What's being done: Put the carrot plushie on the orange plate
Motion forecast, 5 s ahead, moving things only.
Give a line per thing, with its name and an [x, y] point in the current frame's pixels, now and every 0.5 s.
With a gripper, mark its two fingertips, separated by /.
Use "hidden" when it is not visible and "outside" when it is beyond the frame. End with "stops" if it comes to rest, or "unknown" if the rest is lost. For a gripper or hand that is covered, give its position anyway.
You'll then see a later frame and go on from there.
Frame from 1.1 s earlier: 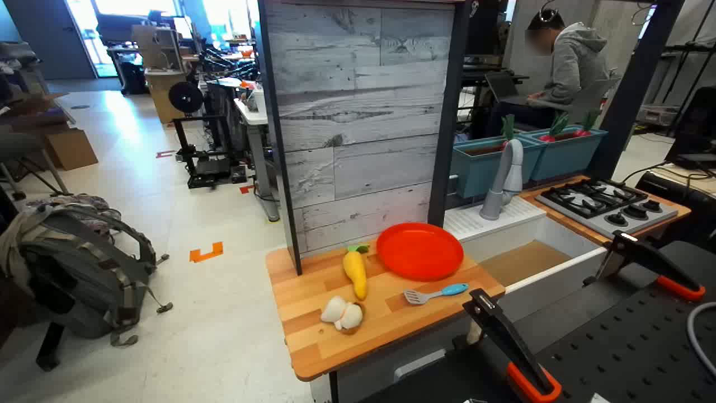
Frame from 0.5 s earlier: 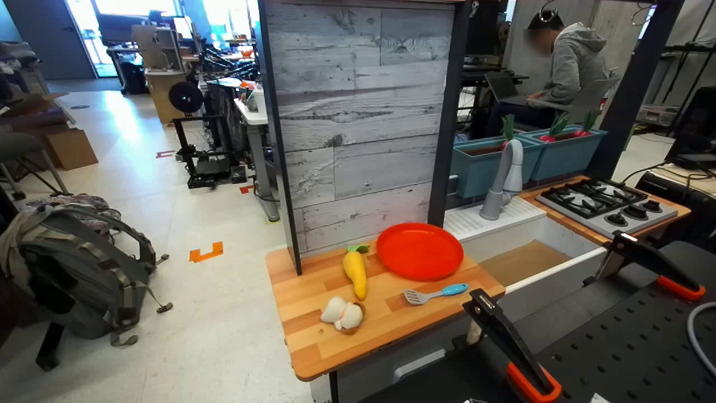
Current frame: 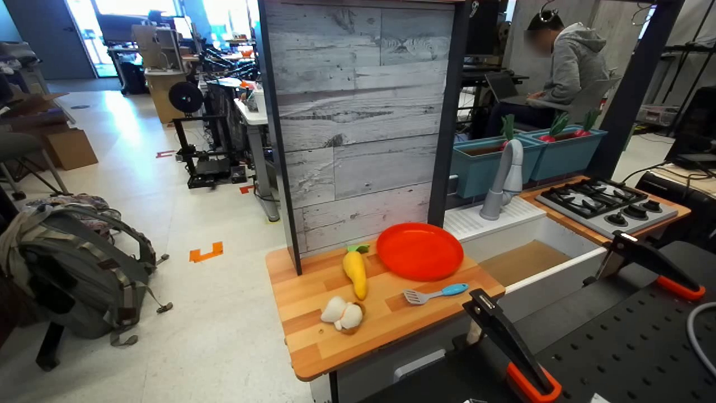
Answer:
yellow carrot plushie: [356, 270] [356, 270] [356, 270] [356, 270] [356, 270] [356, 270] [356, 270] [356, 270] [356, 268] [359, 263] [383, 248]
gripper: outside [587, 72]/[506, 54] [455, 154]/[384, 141] [401, 207]/[345, 197] [388, 236]/[335, 231] [394, 239]/[342, 235] [396, 267]/[347, 265] [383, 279]/[339, 277] [360, 282]/[343, 282] [364, 275]/[360, 275] [385, 258]/[381, 258]

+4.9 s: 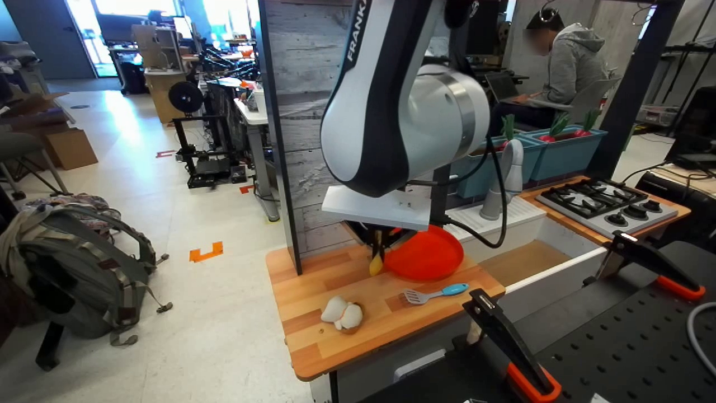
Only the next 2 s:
yellow carrot plushie: [378, 247] [412, 248] [424, 250] stops
gripper: [381, 259]/[376, 259] [413, 262]/[409, 261] [426, 263]/[422, 261] [429, 262]/[405, 254] [436, 263]/[391, 250]

